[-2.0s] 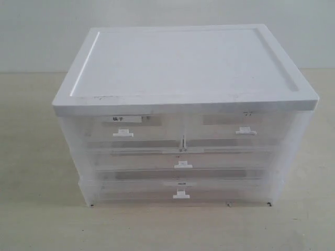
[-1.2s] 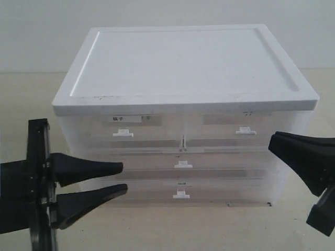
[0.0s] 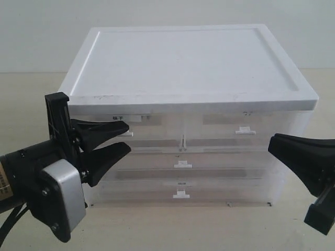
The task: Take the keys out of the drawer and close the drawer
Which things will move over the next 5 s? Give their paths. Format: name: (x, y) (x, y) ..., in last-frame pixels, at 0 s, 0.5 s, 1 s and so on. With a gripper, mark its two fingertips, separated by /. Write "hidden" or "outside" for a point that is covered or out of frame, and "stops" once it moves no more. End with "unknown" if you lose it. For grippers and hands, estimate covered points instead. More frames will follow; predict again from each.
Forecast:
white plastic drawer cabinet: (185, 114) (185, 114) (185, 114) (185, 114) (185, 114) (185, 114) (185, 114) (185, 114) (185, 114) (188, 118) (193, 125)
small clear plastic drawer: (126, 116) (126, 116) (126, 125) (118, 133) (118, 133) (118, 133) (118, 133) (118, 133) (118, 134) (119, 145) (121, 162)
bunch of keys with blue fob: hidden hidden (135, 113) (133, 120) (133, 120) (133, 120) (133, 120) (133, 120) (133, 121) (135, 131) (138, 146)
robot's left gripper: (125, 125)/(126, 145) (124, 133)/(124, 136) (128, 149)/(128, 153) (123, 214)/(123, 218) (144, 129)/(145, 133) (167, 16)/(180, 41) outside/(65, 5) (105, 113)/(99, 138) (103, 129)/(95, 159) (100, 156)/(98, 162) (97, 171)/(95, 177)

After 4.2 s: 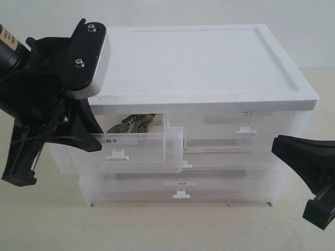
white plastic drawer cabinet: (185, 114) (190, 121) (195, 128) (196, 122) (191, 121) (187, 124) (188, 124) (189, 124) (182, 125) (174, 126) (173, 125)
small clear plastic drawer: (118, 135) (120, 152) (121, 168) (126, 158) (132, 162) (142, 173) (155, 177) (170, 179) (167, 181) (155, 184) (152, 184)
bunch of keys with blue fob: (133, 121) (136, 137) (139, 153) (145, 143) (149, 147) (154, 156) (162, 159) (171, 161) (166, 163) (156, 165) (153, 166)
robot's left gripper: (100, 139)/(98, 149) (103, 168)/(101, 174) (96, 188)/(93, 195) (102, 179)/(100, 185) (109, 183)/(108, 190) (152, 148)/(154, 200) (73, 163)/(87, 202) (112, 187)/(133, 214) (82, 175)/(104, 201) (54, 113)/(79, 135) (27, 118)/(55, 138)
robot's right gripper: (275, 143)/(275, 143) (275, 143)/(275, 143) (275, 143)/(275, 143) (282, 131)/(282, 131) (271, 124)/(271, 124) (271, 121)/(271, 121) (271, 121)/(271, 121) (271, 122)/(271, 122) (268, 124)/(268, 124) (248, 137)/(248, 136) (261, 132)/(262, 132)

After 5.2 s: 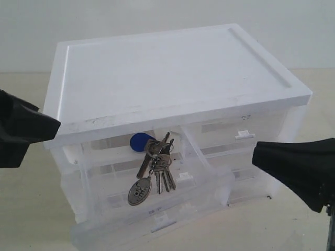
white plastic drawer cabinet: (173, 125) (173, 125) (173, 125) (173, 125) (173, 125) (172, 125) (172, 125) (168, 126) (157, 111) (155, 108) (155, 108)
small clear plastic drawer: (152, 184) (152, 184) (131, 181) (131, 181) (132, 182) (136, 183) (140, 185) (130, 188) (95, 156) (86, 147) (86, 147)
bunch of keys with blue fob: (153, 166) (153, 166) (146, 163) (146, 163) (147, 164) (148, 165) (149, 167) (145, 172) (119, 151) (113, 145) (113, 145)
robot's left gripper: (33, 116)/(54, 130) (40, 109)/(57, 120) (40, 108)/(57, 119) (93, 137)/(102, 172) (145, 154)/(154, 192) (154, 165)/(162, 200) (131, 183)/(132, 208) (121, 211)/(118, 240) (88, 119)/(93, 140) (92, 105)/(97, 150) (88, 145)/(82, 193)
robot's right gripper: (255, 149)/(255, 149) (232, 169)/(232, 169) (210, 186)/(210, 186) (212, 183)/(212, 183) (214, 180)/(214, 180) (214, 180)/(214, 180) (214, 180)/(214, 180) (221, 175)/(221, 175) stops

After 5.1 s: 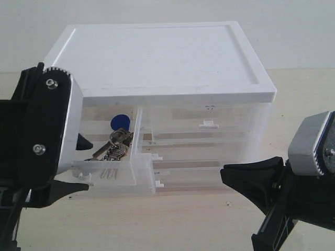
white plastic drawer cabinet: (155, 108) (155, 108) (147, 112) stops
small clear plastic drawer: (86, 147) (80, 151) (75, 159) (76, 165) (79, 178) (89, 182) (88, 182) (82, 181) (78, 180) (74, 179) (72, 178)
bunch of keys with blue fob: (113, 145) (107, 150) (103, 159) (102, 168) (105, 187) (114, 192) (113, 192) (106, 192) (101, 192) (97, 191) (94, 190)
robot's left gripper: (87, 147)/(81, 188) (73, 165)/(72, 171) (70, 181)/(68, 187) (68, 200)/(66, 207) (72, 219)/(71, 227) (43, 167)/(41, 216) (18, 141)/(42, 161) (34, 155)/(51, 168) (28, 149)/(42, 160) (28, 142)/(49, 158) (56, 131)/(79, 156)
robot's right gripper: (223, 174)/(223, 174) (223, 174)/(223, 174) (229, 150)/(229, 150) (250, 115)/(250, 115) (251, 112)/(251, 112) (248, 114)/(248, 114) stops

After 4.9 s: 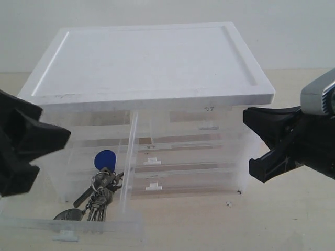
small clear plastic drawer: (72, 178) (72, 178) (73, 179) (72, 179) (71, 179) (71, 179) (71, 179) (71, 179) (71, 179) (70, 178) (61, 171)
bunch of keys with blue fob: (94, 190) (95, 190) (103, 181) (128, 136) (152, 92) (167, 115) (162, 117) (159, 165) (160, 225) stops
robot's left gripper: (38, 118)/(64, 140) (88, 170)/(108, 196) (102, 173)/(118, 195) (95, 133)/(106, 147) (134, 50)/(149, 66) (163, 89)/(174, 105) (153, 92)/(164, 107) (149, 89)/(162, 108) (159, 88)/(165, 95) outside (42, 219)/(44, 223)
robot's right gripper: (246, 115)/(246, 115) (246, 115)/(246, 115) (244, 117)/(245, 117) (244, 118)/(244, 118) (244, 118)/(244, 118) (245, 120)/(245, 120) (245, 121)/(246, 121) stops

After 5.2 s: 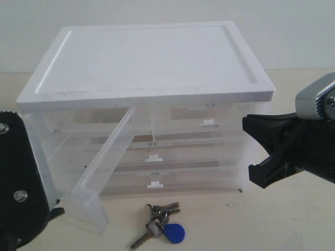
white plastic drawer cabinet: (147, 109) (151, 106) (154, 101) (157, 99) (157, 99) (157, 99) (158, 98) (161, 93) (163, 87) (164, 83) (163, 81)
small clear plastic drawer: (52, 165) (69, 164) (77, 153) (95, 149) (105, 149) (95, 146) (105, 144) (98, 132) (106, 118) (115, 110) (120, 106)
robot's left gripper: (52, 209)/(53, 213) (99, 207)/(100, 211) (122, 184)/(123, 188) (149, 169)/(150, 172) (123, 204)/(124, 208) (122, 180)/(124, 184) (145, 170)/(147, 174) (148, 151)/(150, 154) (160, 133)/(162, 136) (172, 121)/(174, 123) (171, 108)/(172, 110)

